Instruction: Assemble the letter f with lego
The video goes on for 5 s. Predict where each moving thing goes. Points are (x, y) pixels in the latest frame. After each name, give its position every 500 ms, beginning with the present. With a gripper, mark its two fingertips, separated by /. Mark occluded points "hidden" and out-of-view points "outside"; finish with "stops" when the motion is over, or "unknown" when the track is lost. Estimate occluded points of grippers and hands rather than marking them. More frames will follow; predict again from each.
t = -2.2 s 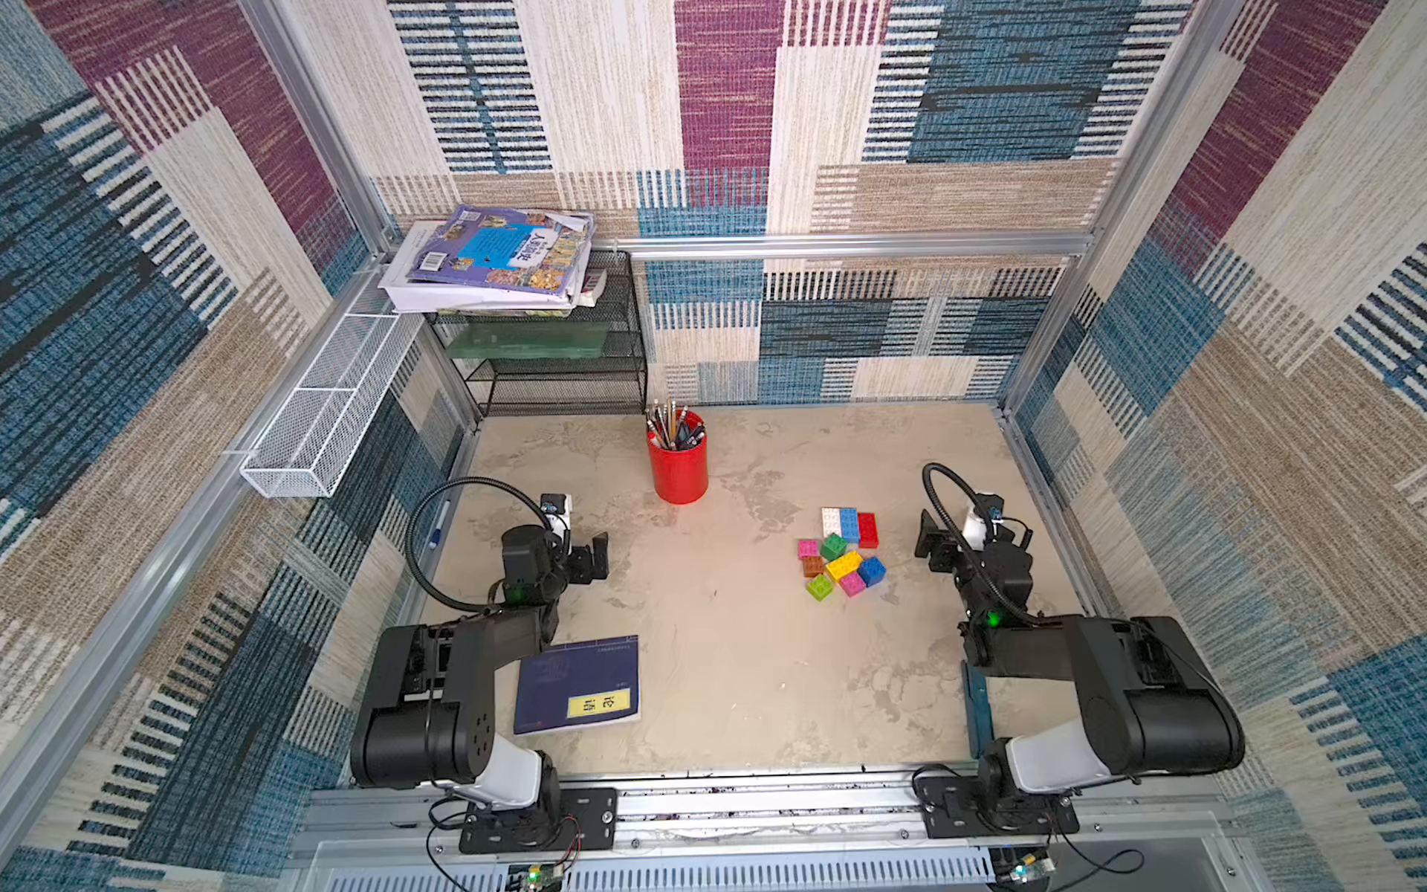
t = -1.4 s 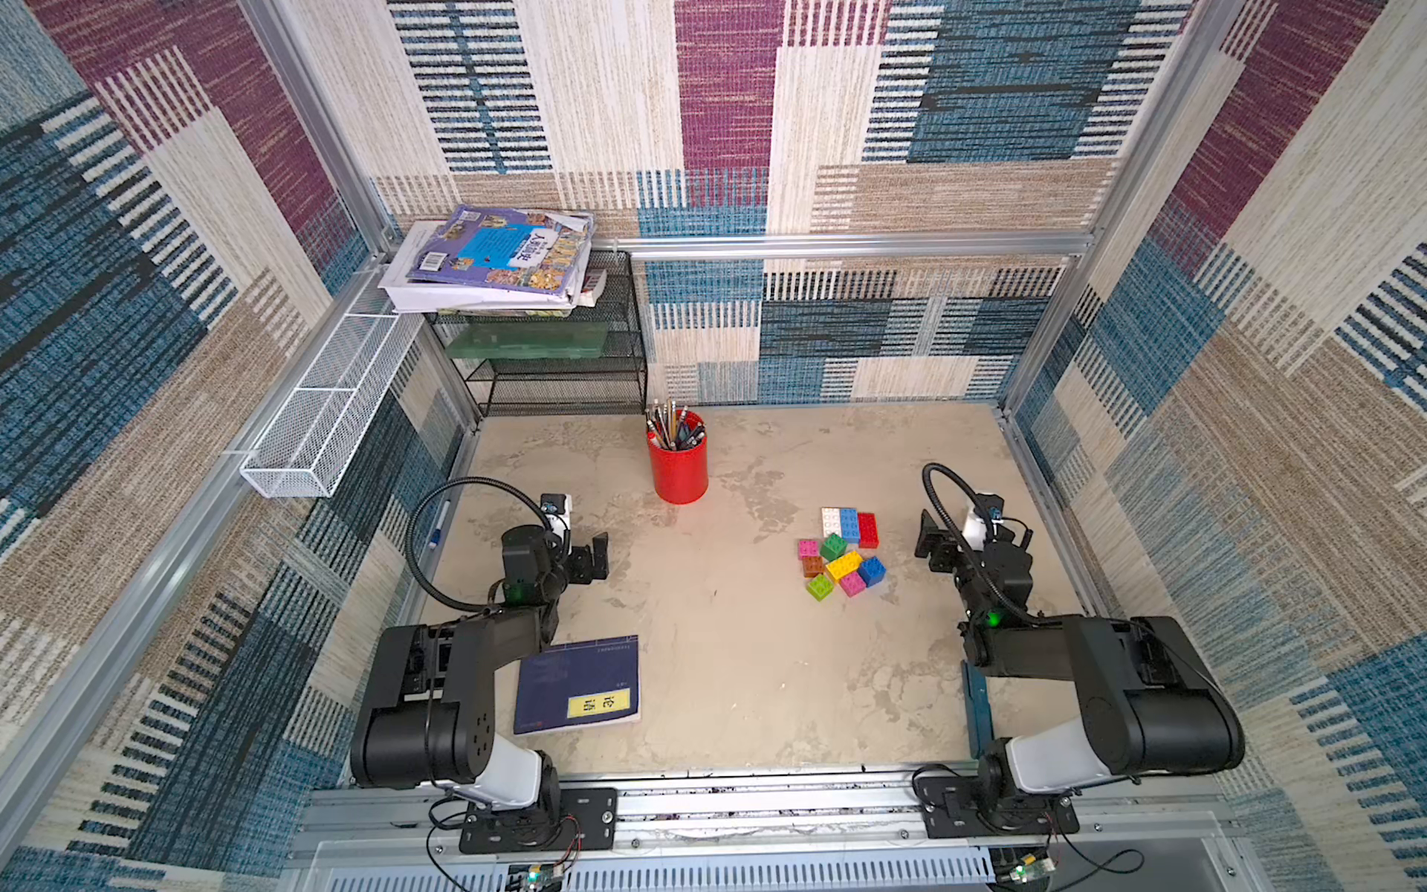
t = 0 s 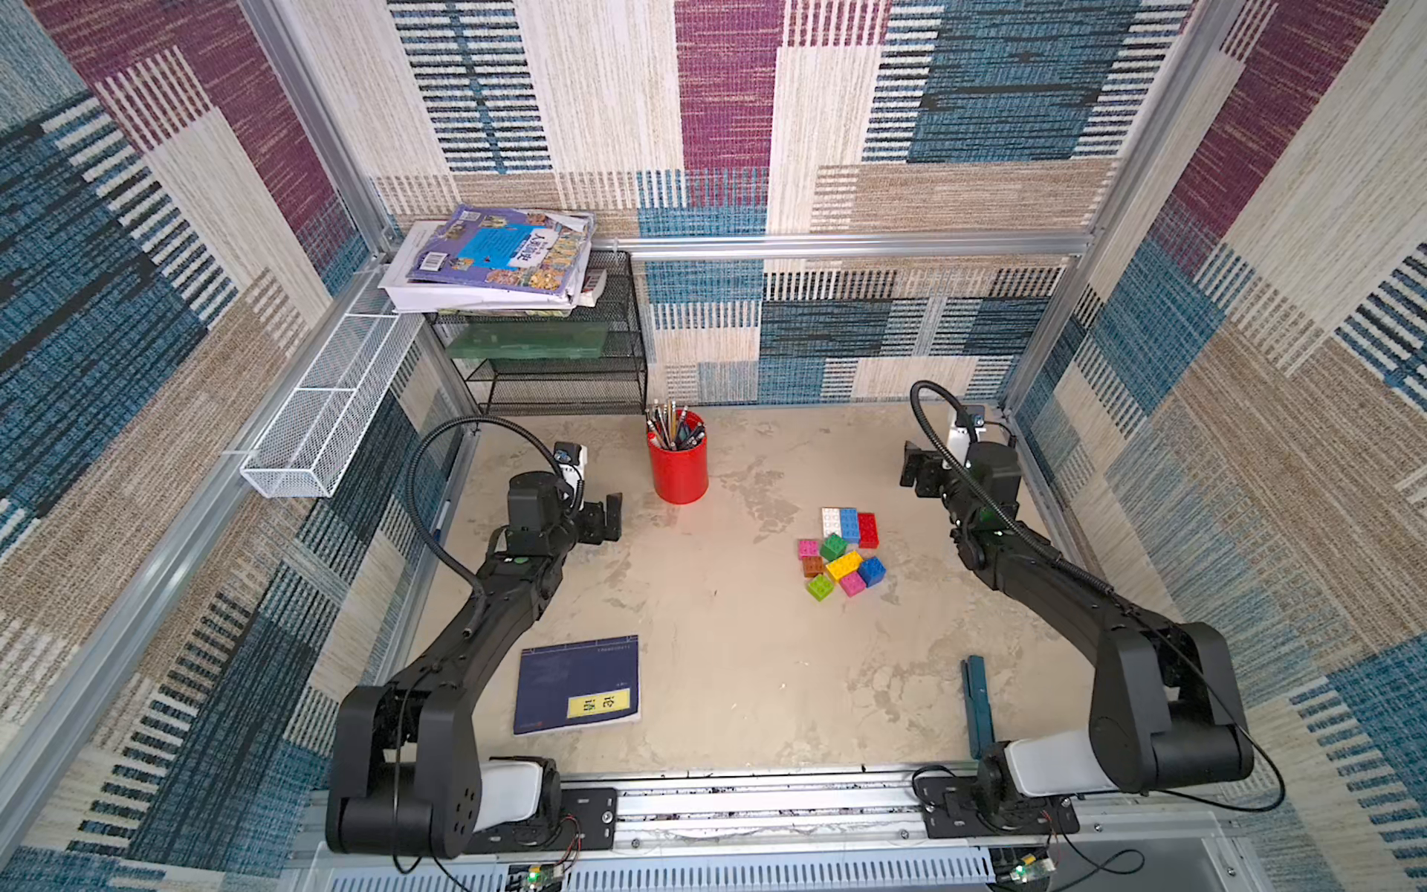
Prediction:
dark green lego brick: (832, 546) (832, 546) (832, 546) hidden hidden hidden hidden hidden (778, 545) (742, 582) (737, 586)
robot's left gripper: (566, 491)/(622, 497) (593, 478)/(655, 490) (657, 529)/(711, 550) (659, 541)/(713, 563) (658, 544)/(712, 565) (666, 545)/(719, 568) (667, 547)/(720, 569) (676, 546)/(727, 570) (635, 583)/(689, 606) (640, 609)/(690, 633) (640, 611)/(690, 635)
robot's right gripper: (906, 444)/(962, 445) (867, 458)/(917, 454) (834, 505)/(864, 496) (816, 537)/(842, 525) (819, 547)/(844, 536) (824, 550)/(843, 542) (828, 547)/(843, 540) (816, 524)/(831, 516) (770, 556)/(781, 543) (741, 590)/(751, 575) (732, 595)/(742, 580)

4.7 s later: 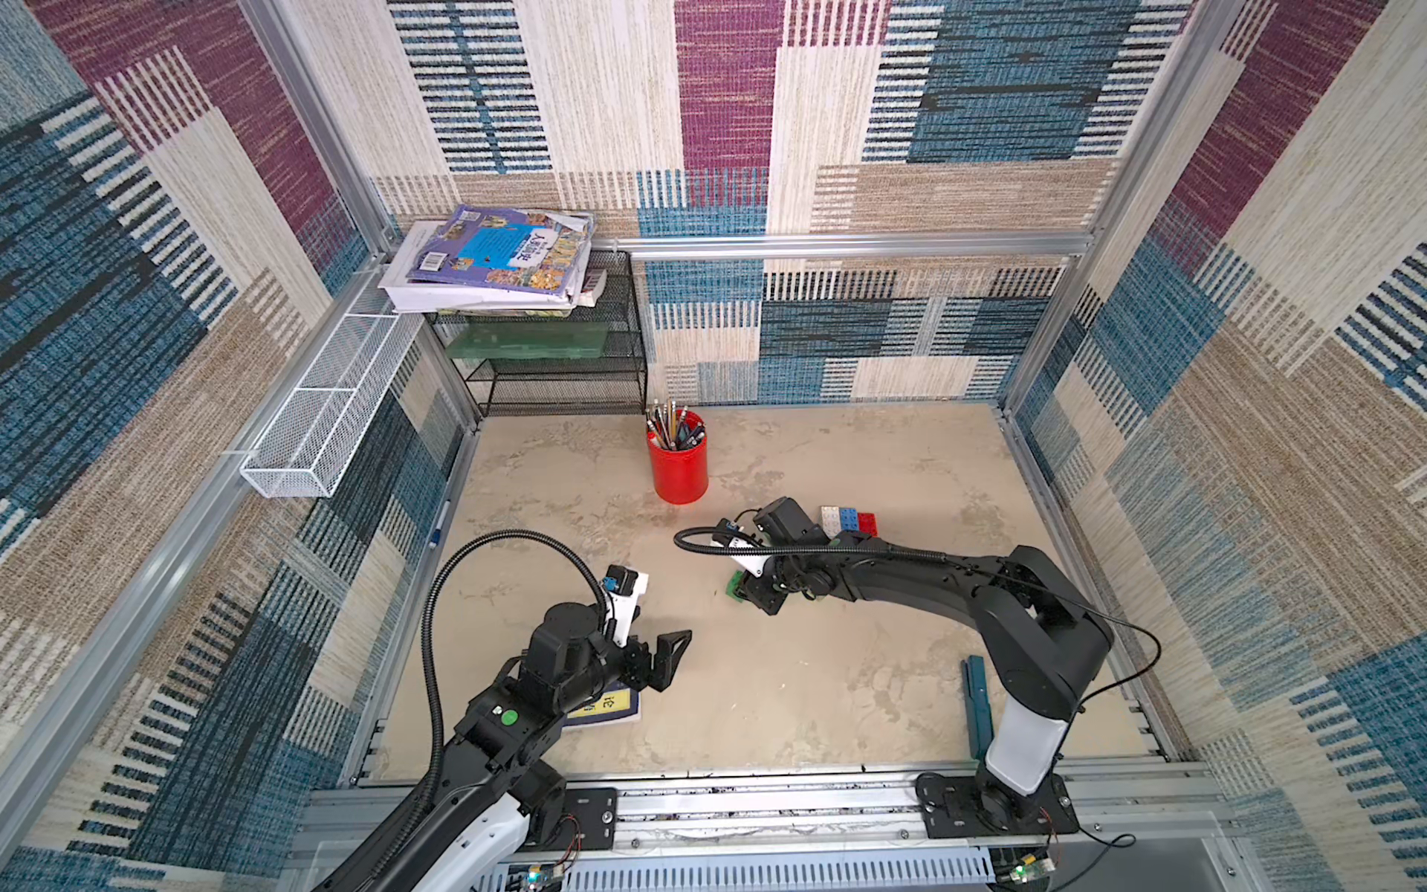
white lego brick: (832, 522) (832, 522) hidden (832, 522) (832, 522) (832, 523) (832, 525) (832, 526) (829, 520) (807, 518) (753, 542)
robot's right gripper: (736, 592)/(745, 577) (732, 596)/(743, 578) (730, 589)/(745, 566) (764, 525)/(792, 506) (809, 504)/(842, 497) (811, 511)/(840, 507) (812, 518)/(840, 514) (815, 522)/(837, 518) (819, 521)/(837, 518) (792, 505)/(809, 499) (741, 536)/(754, 525)

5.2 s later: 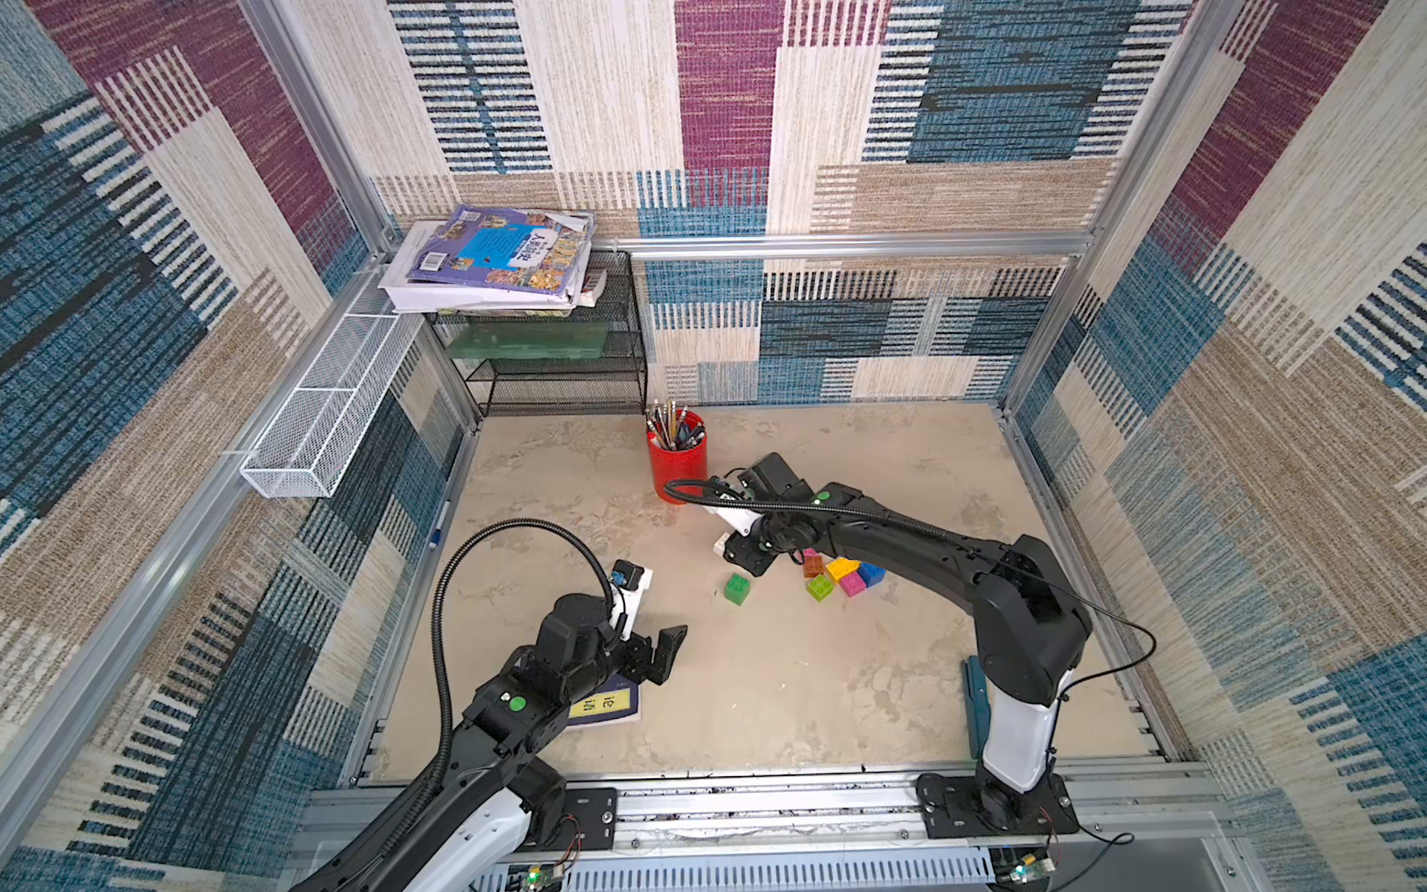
dark green lego brick: (736, 589) (736, 589) (736, 589) (736, 589) (736, 589) (734, 587) (729, 583) (721, 578) (731, 571) (766, 563) (762, 561)
white lego brick: (731, 551) (734, 570) (734, 578) (734, 579) (734, 580) (732, 578) (727, 575) (720, 569) (732, 562) (768, 554) (764, 552)
robot's right gripper: (728, 555)/(739, 541) (730, 577)/(740, 562) (729, 583)/(739, 569) (728, 582)/(738, 568) (729, 583)/(739, 569) (728, 583)/(738, 569) (727, 582)/(737, 568) (716, 581)/(726, 567) (732, 567)/(743, 555) (761, 556)/(774, 545) (755, 554)/(768, 543)

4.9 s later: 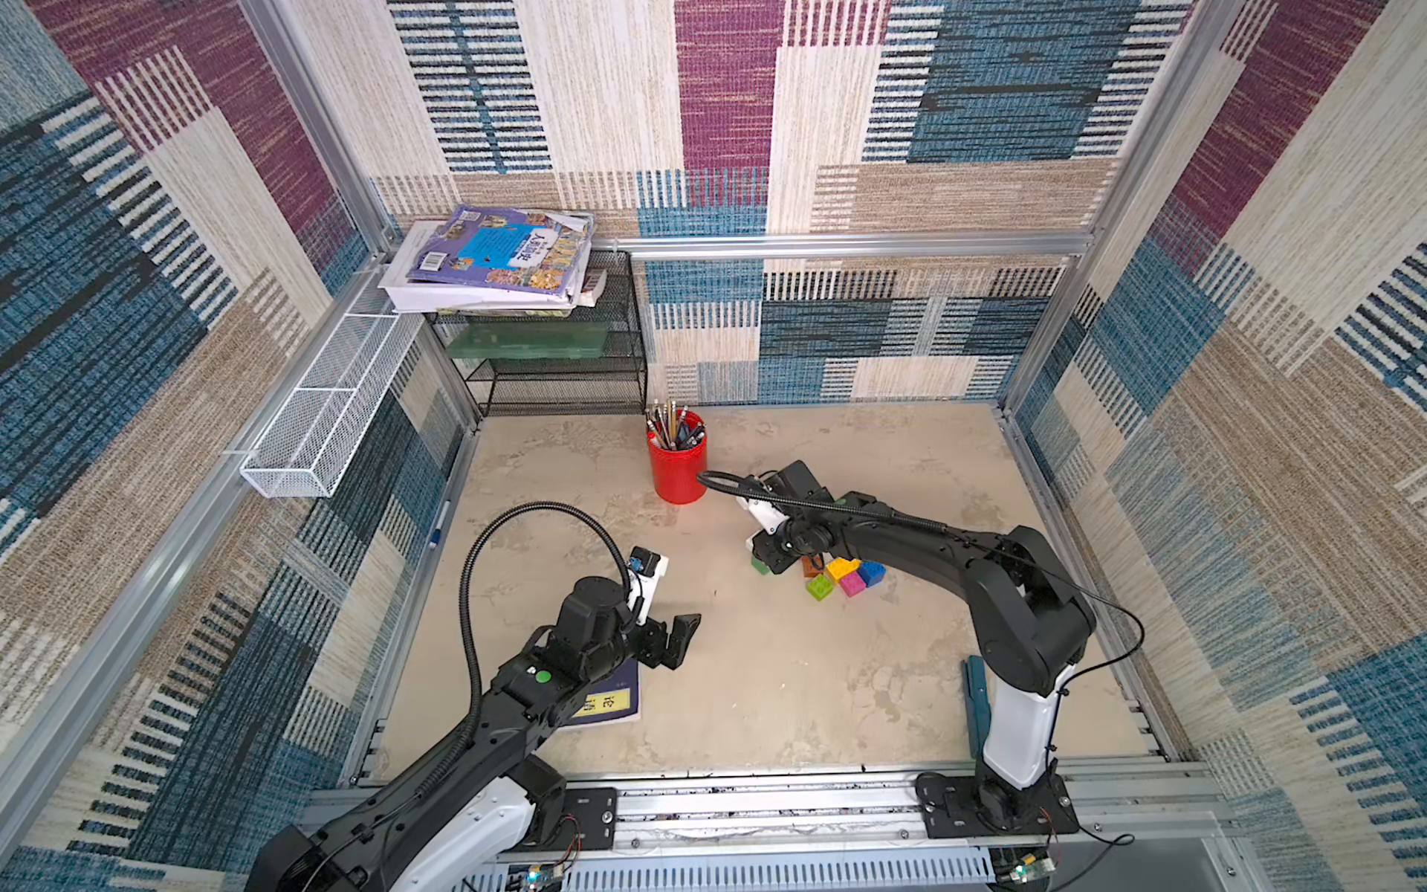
robot's left gripper: (648, 593)/(699, 619) (648, 594)/(699, 619) (648, 594)/(699, 619) (656, 593)/(705, 621) (675, 602)/(718, 636) (676, 602)/(718, 637) (675, 602)/(718, 637) (669, 598)/(714, 631) (634, 583)/(688, 609) stops
robot's right gripper: (755, 553)/(768, 542) (748, 558)/(761, 547) (743, 558)/(761, 543) (753, 536)/(777, 520) (788, 534)/(817, 524) (793, 544)/(821, 537) (796, 551)/(817, 545) (797, 538)/(814, 533) (776, 519)/(792, 511) (754, 541)/(768, 530) (748, 551)/(761, 539)

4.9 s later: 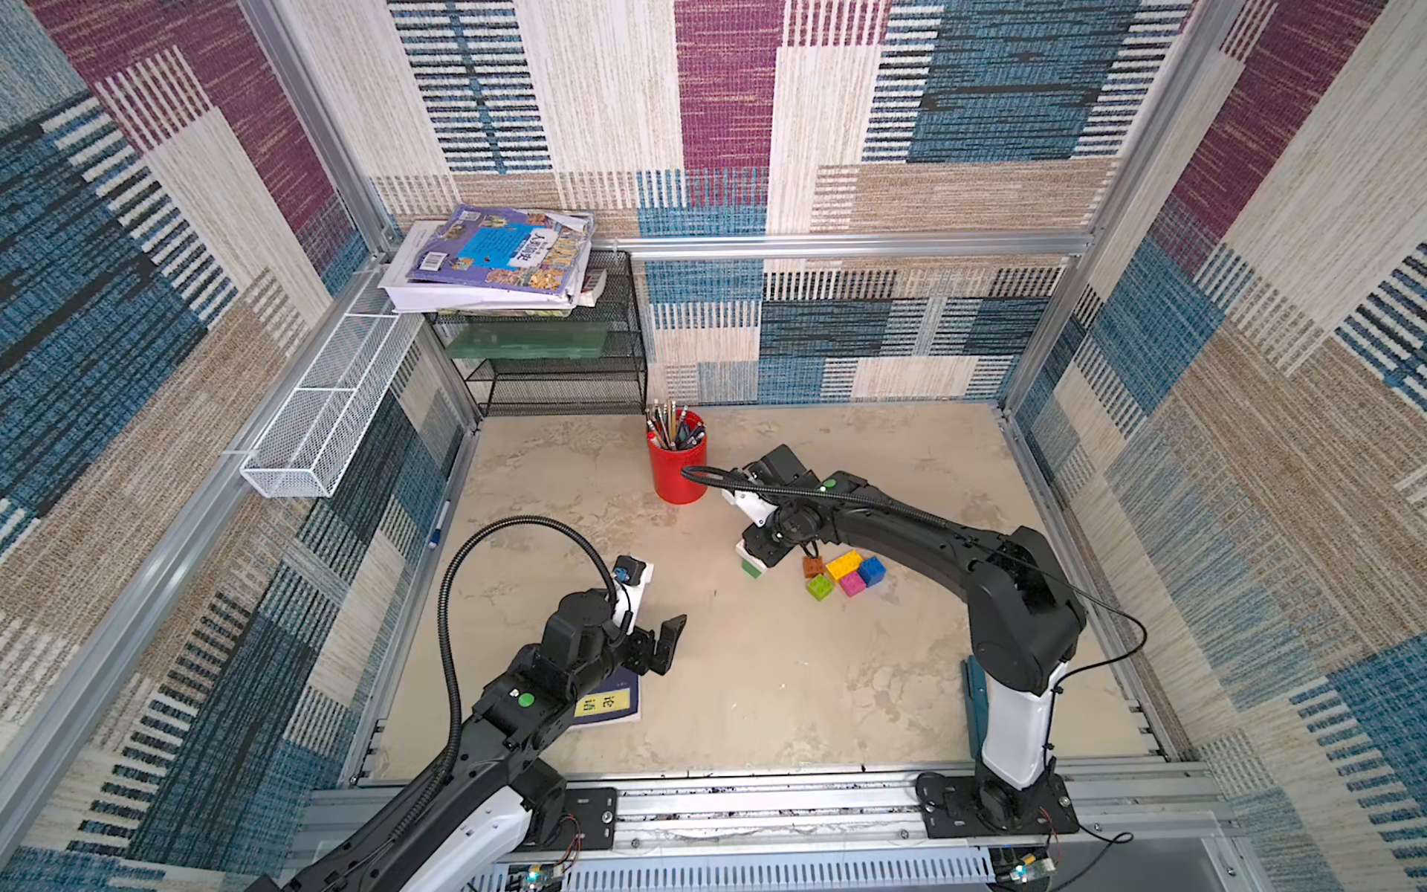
robot's right gripper: (749, 549)/(762, 537) (748, 552)/(761, 540) (747, 553)/(759, 541) (742, 553)/(755, 541) (741, 556)/(763, 535) (772, 541)/(799, 524) (798, 554)/(828, 542) (799, 561)/(826, 551) (800, 567)/(820, 559) (802, 568)/(818, 562) (791, 535)/(808, 527)

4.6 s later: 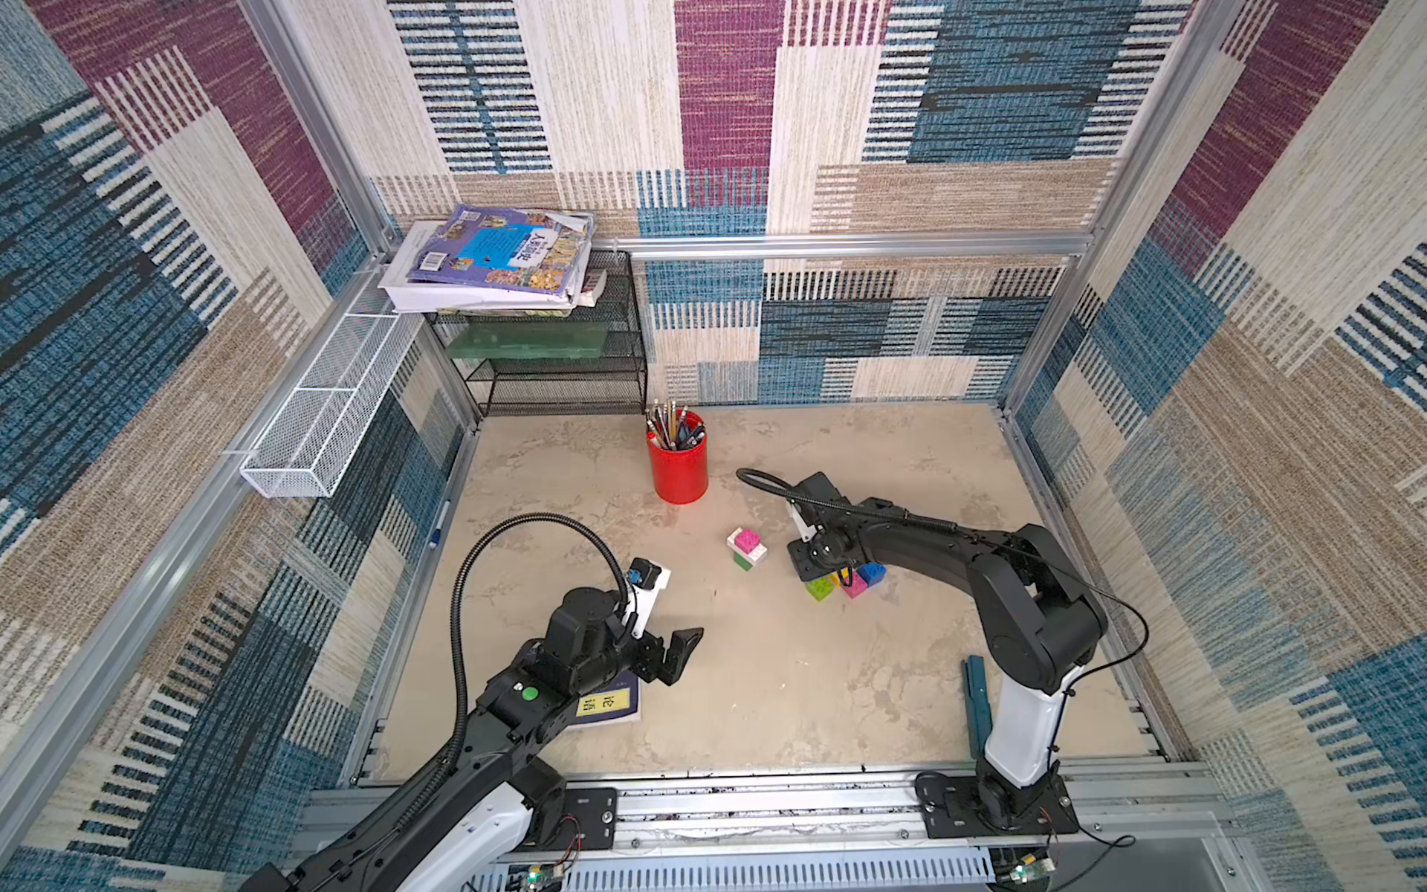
robot's right gripper: (800, 564)/(817, 557) (785, 523)/(801, 515) (762, 523)/(777, 512) (741, 532)/(755, 519) (739, 537)/(752, 524) (739, 541)/(753, 528) (742, 546)/(755, 534) (747, 557)/(767, 539) (744, 543)/(765, 525) stops

